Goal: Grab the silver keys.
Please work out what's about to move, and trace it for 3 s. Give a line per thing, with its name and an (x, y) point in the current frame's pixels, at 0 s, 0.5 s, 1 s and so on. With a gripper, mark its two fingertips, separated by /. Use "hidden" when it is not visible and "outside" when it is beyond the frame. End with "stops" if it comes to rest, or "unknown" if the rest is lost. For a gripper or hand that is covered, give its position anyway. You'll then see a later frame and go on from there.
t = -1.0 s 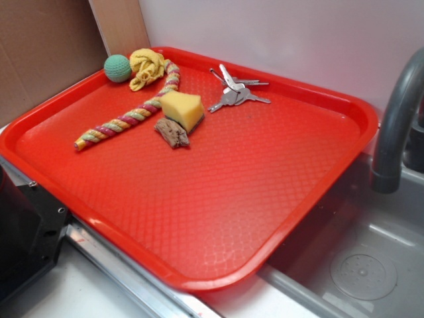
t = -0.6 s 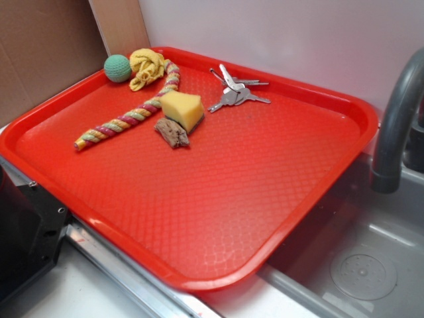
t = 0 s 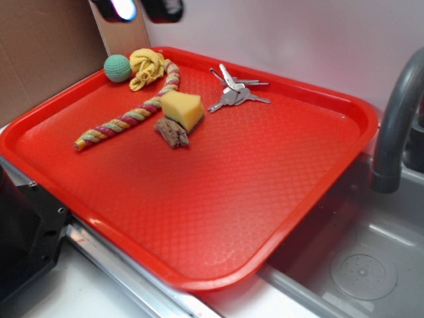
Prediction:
silver keys: (236, 90) (236, 90) (236, 90) (236, 90) (235, 92) (230, 94) (227, 95)
robot's right gripper: (129, 25)/(168, 25) (148, 32)/(187, 28) (172, 48)/(213, 44) (205, 72)/(245, 63) (216, 91)/(255, 88) (227, 96)/(248, 96) (186, 52)/(197, 54)

